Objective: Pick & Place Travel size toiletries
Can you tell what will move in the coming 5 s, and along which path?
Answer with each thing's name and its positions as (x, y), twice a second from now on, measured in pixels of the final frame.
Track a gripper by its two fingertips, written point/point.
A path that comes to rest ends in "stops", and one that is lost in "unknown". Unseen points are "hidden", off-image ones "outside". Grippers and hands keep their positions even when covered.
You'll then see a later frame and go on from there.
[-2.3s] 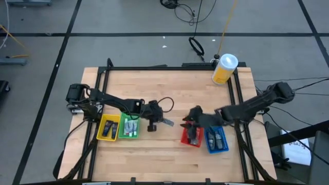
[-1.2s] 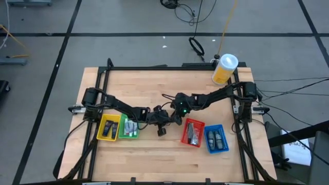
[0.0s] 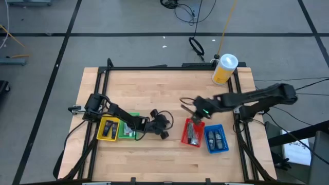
gray toiletry tube: (195, 122) (193, 127) (190, 132) (188, 136) (190, 134) (192, 135) (192, 137) stops
red plastic basket: (193, 133) (193, 133) (193, 133) (193, 133) (194, 133) (196, 135) (196, 137) stops
robot's left gripper: (169, 122)/(170, 122) (168, 120)/(168, 120) (167, 121)/(167, 121) (168, 122)/(168, 122) (180, 131)/(180, 131) (184, 142)/(184, 142) (171, 124)/(171, 125) (168, 122)/(168, 122) (154, 107)/(154, 107) (139, 103)/(139, 103) (131, 108)/(131, 108)
robot's right gripper: (190, 113)/(190, 113) (200, 135)/(200, 135) (192, 135)/(193, 136) (191, 137)/(194, 136) (196, 142)/(197, 140) (200, 144)/(200, 142) (196, 117)/(196, 117) (198, 122)/(198, 122) (187, 111)/(187, 111) (201, 107)/(201, 107) (209, 110)/(209, 110)

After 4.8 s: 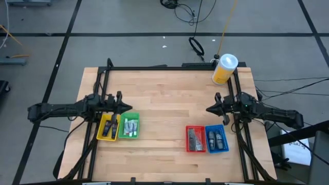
robot's right gripper: (207, 109)/(207, 109) (208, 100)/(208, 100) (207, 99)/(207, 99) (207, 113)/(207, 113) stops

